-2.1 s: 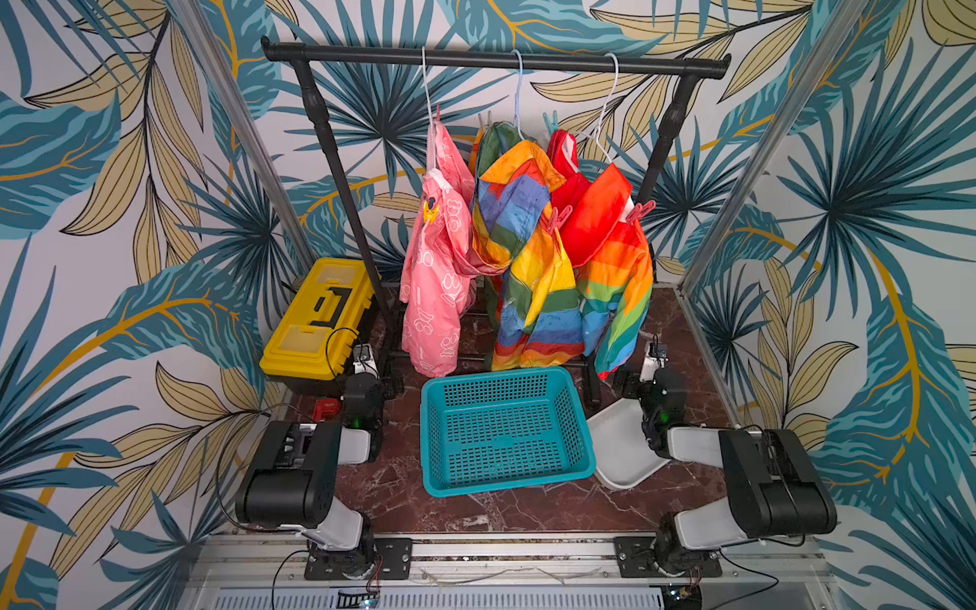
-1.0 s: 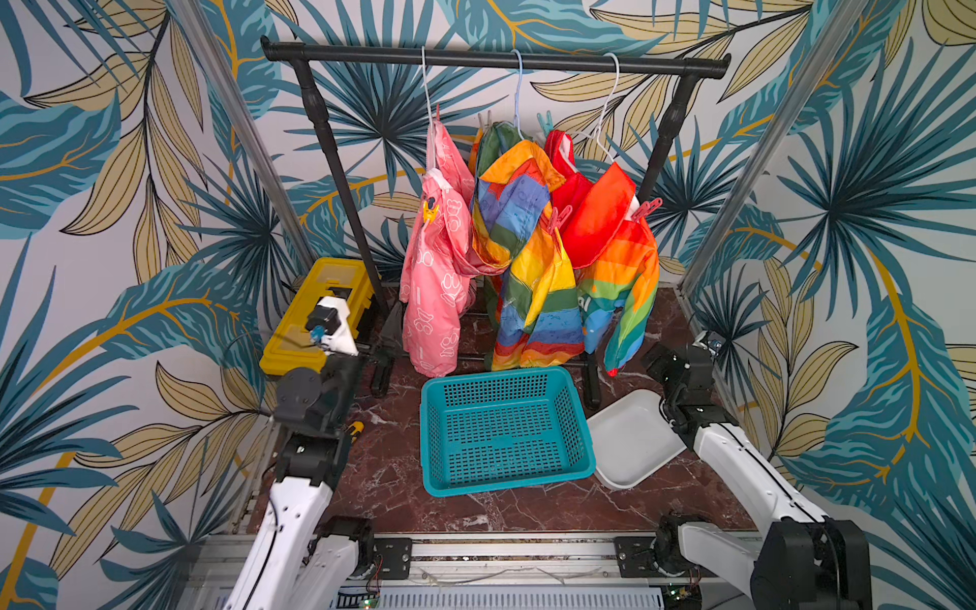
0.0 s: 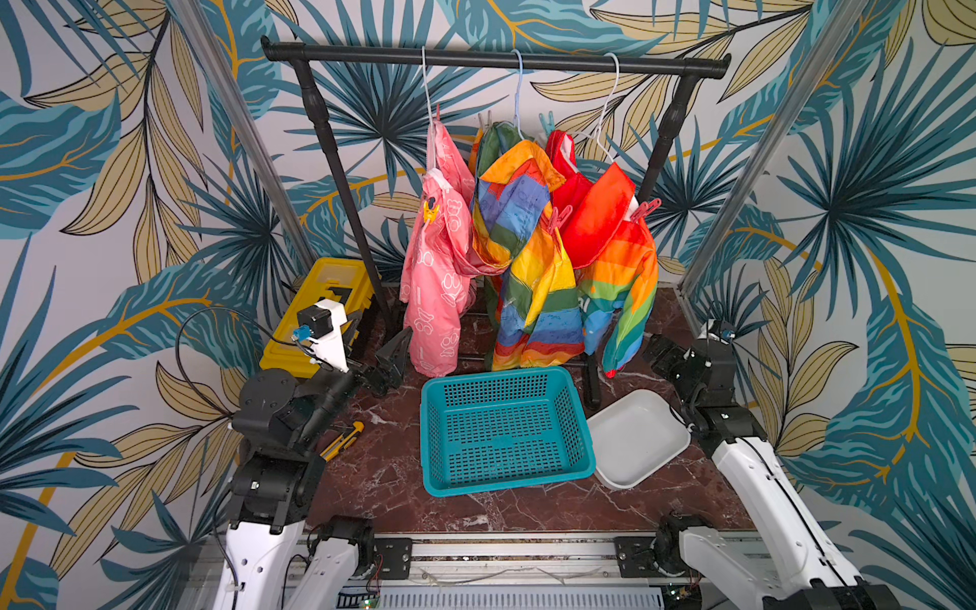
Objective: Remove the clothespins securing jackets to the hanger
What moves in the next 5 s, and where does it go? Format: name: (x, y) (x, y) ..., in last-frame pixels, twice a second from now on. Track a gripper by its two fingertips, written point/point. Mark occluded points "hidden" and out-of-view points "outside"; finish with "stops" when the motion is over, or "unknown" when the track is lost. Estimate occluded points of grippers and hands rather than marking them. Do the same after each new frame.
pink jacket: (442, 259) (442, 259) (441, 260) (435, 262) (439, 263) (440, 263) (442, 263) (439, 271) (416, 290) (403, 298) (409, 291)
white wire hanger: (430, 145) (430, 145) (430, 145) (427, 145) (430, 145) (431, 145) (436, 145) (434, 145) (412, 151) (405, 152) (410, 144)
yellow clothespin: (429, 209) (429, 209) (425, 209) (410, 210) (419, 210) (423, 210) (425, 210) (413, 206) (384, 210) (370, 211) (367, 207)
red clothespin: (436, 119) (436, 119) (438, 118) (448, 115) (441, 116) (438, 116) (448, 118) (451, 129) (442, 143) hidden (456, 128)
robot's left gripper: (364, 313)/(409, 328) (406, 264)/(436, 273) (426, 264)/(452, 270) (396, 249)/(435, 257) (391, 240)/(427, 250) (428, 241)/(444, 246) (430, 240)/(431, 240) (413, 234)/(414, 234) (371, 245)/(372, 245) (382, 236)/(383, 236) (364, 230)/(365, 230)
robot's right gripper: (653, 337)/(689, 358) (630, 334)/(671, 343) (662, 346)/(708, 358) (667, 344)/(716, 355) (656, 344)/(704, 353) (666, 347)/(715, 356) (672, 340)/(723, 348) (600, 321)/(643, 309) (495, 353)/(523, 322) (469, 340)/(496, 313) (476, 325)/(504, 305)

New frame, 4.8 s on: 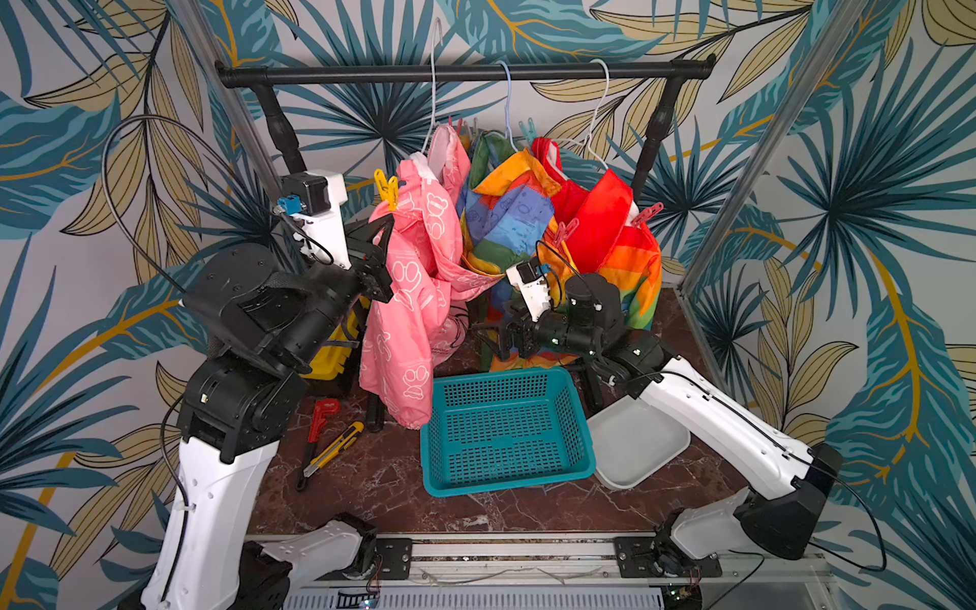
pink jacket: (418, 279) (390, 318) (377, 358) (450, 368) (488, 345) (486, 342) (475, 343) (466, 345) (496, 366) (535, 376) (530, 394)
white wire hanger: (422, 131) (381, 173) (370, 221) (483, 235) (528, 208) (539, 213) (533, 218) (522, 217) (555, 260) (575, 281) (539, 316)
yellow clothespin: (386, 189) (325, 248) (299, 301) (402, 289) (435, 255) (448, 250) (445, 250) (432, 254) (481, 279) (495, 306) (462, 359)
red clothespin: (456, 128) hidden hidden hidden (585, 227) (594, 243) (590, 254) (580, 256) hidden hidden (595, 326)
robot's left gripper: (387, 218)/(388, 219) (314, 266)/(315, 267) (318, 328)/(319, 329) (414, 324)/(415, 325) (436, 279)/(437, 279) (437, 267)/(438, 268) (426, 266)/(426, 267) (417, 266)/(418, 267) (471, 291)/(471, 292) (486, 317)/(487, 318) (453, 377)/(454, 378)
robot's right gripper: (476, 327)/(504, 305) (479, 313)/(507, 299) (486, 267)/(515, 266) (513, 253)/(538, 259) (513, 286)/(535, 294) (520, 304)/(545, 312) (493, 313)/(523, 321) (484, 312)/(514, 319) (531, 348)/(563, 358) (578, 348)/(614, 361) (568, 361)/(603, 371)

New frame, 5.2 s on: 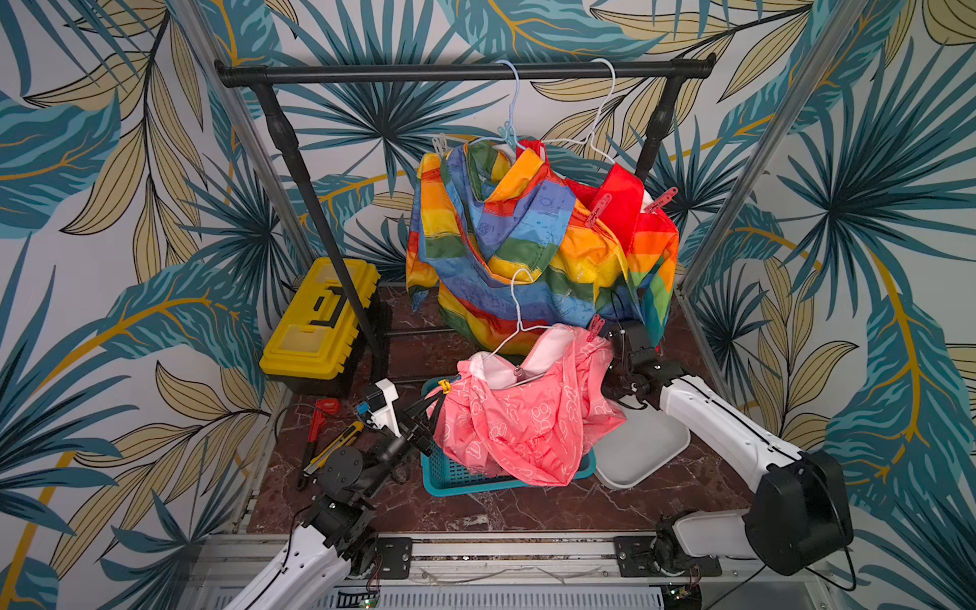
pink jacket: (526, 404) (527, 410) (523, 408) (515, 406) (508, 406) (502, 406) stops
white wire hanger: (518, 334) (513, 345) (500, 349) (492, 348) (491, 349) (488, 348) (486, 346) (486, 346) (486, 346) (480, 342) (473, 347)
yellow clothespin: (444, 387) (444, 398) (439, 400) (437, 399) (435, 399) (431, 397) (427, 396) (426, 397) (425, 395) (418, 395) (408, 403)
red clothespin: (595, 326) (592, 336) (571, 337) (550, 329) (546, 330) (541, 330) (538, 328) (538, 328) (538, 328) (539, 316) (544, 310)
robot's left gripper: (442, 391)/(442, 391) (445, 399)/(446, 400) (434, 404)/(435, 404) (438, 405)/(439, 405) (438, 406)/(444, 408) (427, 404)/(450, 410) (398, 405)/(428, 406) (448, 345)/(481, 355) (479, 312)/(491, 315) (484, 312)/(485, 312) (472, 313)/(473, 313)
robot's right gripper: (577, 359)/(610, 373) (601, 350)/(634, 369) (615, 360)/(644, 377) (571, 387)/(594, 395) (558, 387)/(584, 390) (550, 392)/(560, 393) (548, 392)/(556, 393) (546, 390)/(555, 392) (547, 388)/(558, 389) (549, 379)/(577, 382) (560, 366)/(591, 368)

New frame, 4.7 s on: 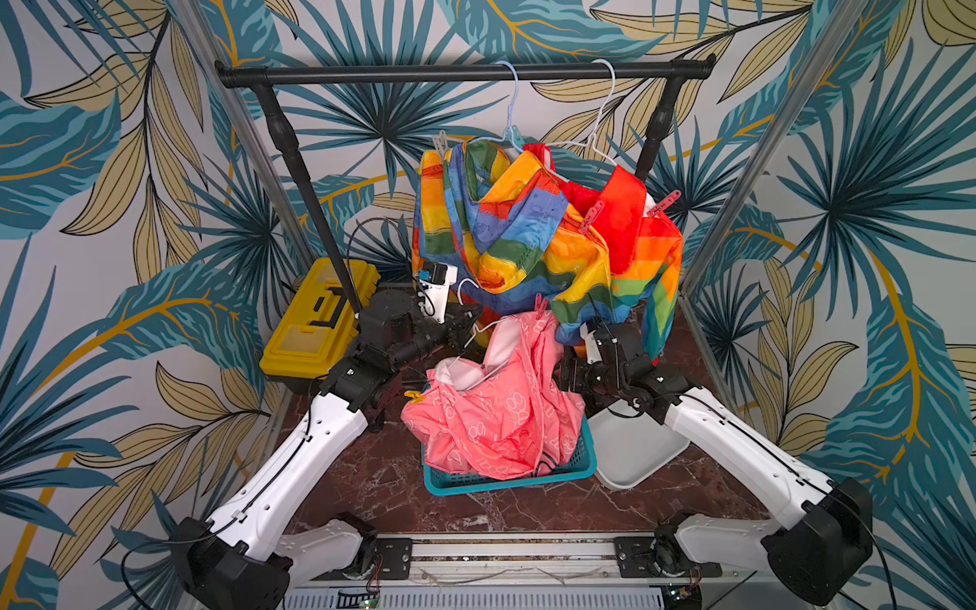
pink jacket: (499, 404) (497, 409) (500, 409) (503, 414) (508, 420) (514, 426) stops
white wire hanger: (476, 339) (470, 355) (489, 358) (501, 373) (512, 398) (523, 422) stops
yellow clothespin: (413, 395) (403, 410) (415, 403) hidden hidden hidden hidden hidden hidden (480, 499) (480, 499)
red clothespin: (540, 305) (547, 314) (558, 321) (563, 335) (572, 358) (582, 380) stops
robot's left gripper: (479, 306)/(480, 306) (476, 326)/(477, 326) (507, 330)/(508, 331) (532, 361)/(533, 362) (541, 407)/(542, 408) (563, 425)/(564, 426) (568, 429)/(568, 430) stops
robot's right gripper: (553, 371)/(581, 373) (572, 355)/(601, 359) (577, 351)/(592, 356) (573, 339)/(587, 346) (583, 335)/(603, 348) (594, 369)/(612, 384) (587, 379)/(599, 391) (586, 372)/(594, 382) stops

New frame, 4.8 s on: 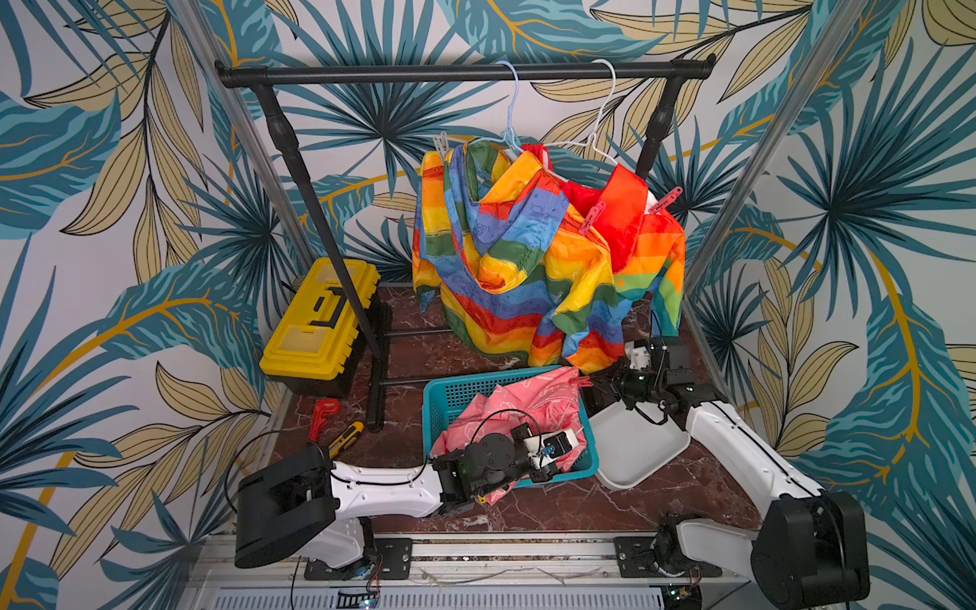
pink jacket: (515, 427) (515, 427) (515, 427) (515, 427) (515, 427) (515, 427) (522, 429) (534, 432) stops
yellow clothespin: (480, 499) (480, 499) (480, 499) (480, 499) (480, 499) (480, 499) hidden hidden hidden hidden (474, 454)
red clothespin: (584, 383) (584, 382) (584, 381) (584, 381) (584, 381) (584, 381) (594, 383) (612, 386) (630, 401) (640, 420) (636, 422)
teal plastic basket: (508, 430) (508, 430) (508, 430) (508, 430) (508, 430) (508, 430) (513, 430) (523, 430) stops
robot's left gripper: (572, 434)/(573, 434) (572, 432)/(573, 433) (572, 432)/(573, 433) (572, 432)/(573, 433) (573, 433)/(573, 434) (573, 433)/(573, 434) (570, 432)/(571, 433) (565, 432)/(565, 432) (561, 427)/(562, 427) (552, 415)/(553, 416) (543, 398)/(544, 399)
robot's right gripper: (589, 377)/(589, 377) (589, 375)/(599, 388) (593, 375)/(604, 388) (584, 373)/(596, 387) (581, 375)/(588, 382) (583, 375)/(586, 378) (588, 376)/(589, 378) (632, 379)/(633, 381) (652, 382)/(653, 384) (644, 408)/(651, 423) (618, 374)/(634, 385)

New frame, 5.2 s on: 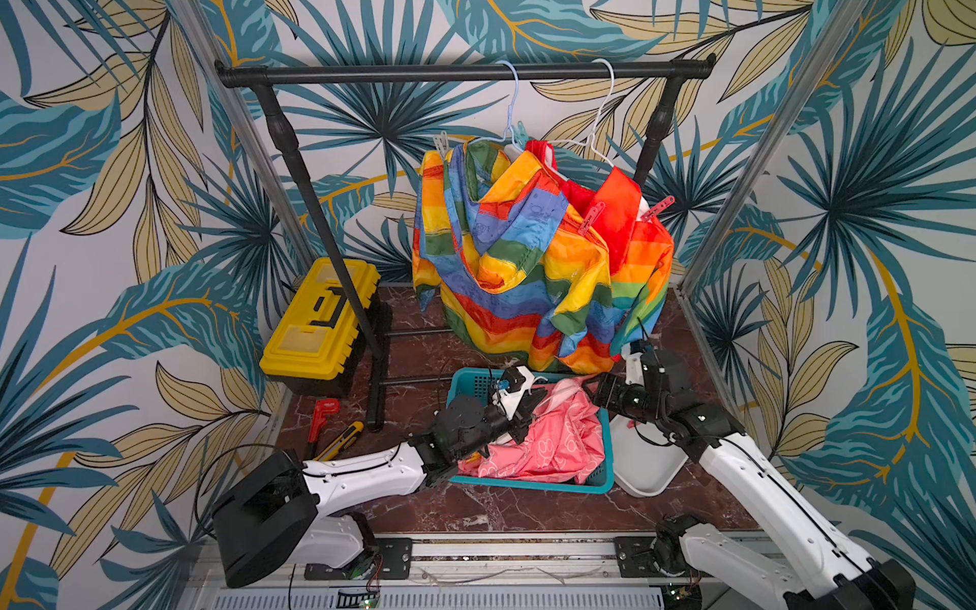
white wire hanger: (531, 409) (529, 401) (525, 396) (523, 394) (522, 394) (522, 393) (522, 393) (522, 393) (520, 391) (513, 378) (517, 384)
yellow clothespin: (474, 454) (476, 447) (472, 445) (471, 443) (470, 442) (470, 442) (470, 442) (469, 442) (467, 441) stops
robot's left gripper: (545, 389)/(546, 390) (547, 380)/(548, 382) (503, 376)/(530, 399) (462, 424)/(480, 435) (465, 442)/(476, 449) (464, 439)/(476, 446) (463, 433)/(474, 441) (469, 439)/(476, 444) (471, 440)/(474, 442) (450, 422)/(452, 423) (474, 428)/(476, 429)
robot's right gripper: (583, 385)/(604, 392) (567, 390)/(579, 393) (570, 388)/(570, 388) (570, 386)/(571, 386) (569, 385)/(569, 385) (568, 386)/(568, 386) (567, 386)/(568, 386) (567, 386)/(567, 386) (559, 382)/(575, 386) (560, 377)/(587, 382) (533, 389)/(564, 383)

